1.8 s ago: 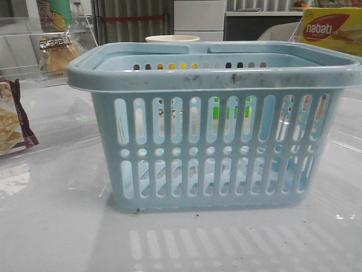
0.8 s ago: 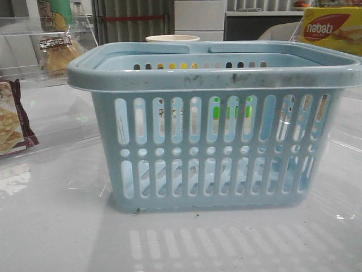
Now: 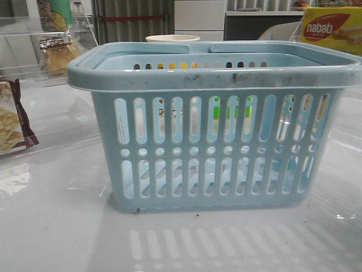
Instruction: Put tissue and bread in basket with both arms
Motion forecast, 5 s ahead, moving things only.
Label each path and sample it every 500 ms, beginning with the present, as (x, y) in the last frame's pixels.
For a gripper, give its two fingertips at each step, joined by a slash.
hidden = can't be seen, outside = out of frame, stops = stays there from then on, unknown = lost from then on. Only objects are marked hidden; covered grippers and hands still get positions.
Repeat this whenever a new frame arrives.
small black tissue pack: hidden hidden hidden hidden hidden hidden hidden (248, 45) (219, 124) (196, 138) (196, 138)

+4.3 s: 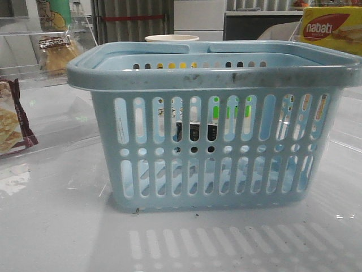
bread in clear wrapper: (60, 55) (60, 55) (60, 55) (60, 55) (61, 52) (44, 2) hidden (184, 56) (185, 90) (185, 124) (186, 149)
left gripper: outside outside (19, 41)/(67, 45) (37, 52)/(77, 54) (50, 49)/(68, 54) outside outside (171, 35)/(189, 41) outside outside outside

